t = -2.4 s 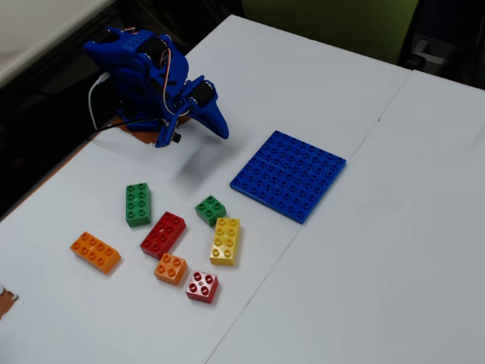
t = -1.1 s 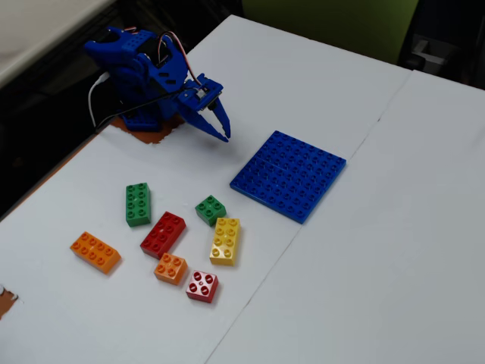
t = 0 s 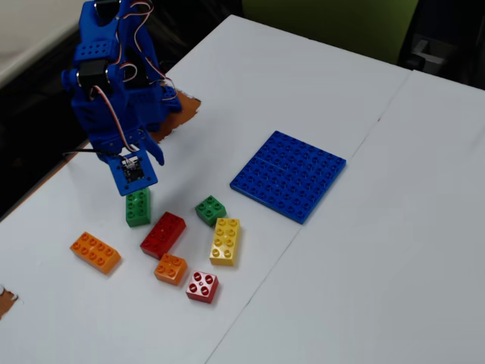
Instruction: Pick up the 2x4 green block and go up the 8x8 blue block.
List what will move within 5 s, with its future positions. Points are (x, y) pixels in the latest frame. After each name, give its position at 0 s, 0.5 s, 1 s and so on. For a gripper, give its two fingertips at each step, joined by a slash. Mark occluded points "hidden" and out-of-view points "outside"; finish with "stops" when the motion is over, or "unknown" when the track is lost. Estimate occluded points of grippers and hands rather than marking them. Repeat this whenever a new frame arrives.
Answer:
green 2x4 block: (138, 205) (136, 206) (134, 207) (171, 176) (224, 143) (283, 112) (291, 127) (288, 134) (287, 135) (288, 138) (291, 142)
gripper: (136, 176)/(163, 167) (119, 206)/(150, 197) (124, 210)/(141, 205) (139, 190)/(156, 184) (223, 139)/(239, 128) (279, 106)/(291, 93) (285, 142)/(296, 130) (278, 143)/(289, 131) (278, 145)/(289, 133) (279, 146)/(290, 134) (283, 151)/(294, 139)

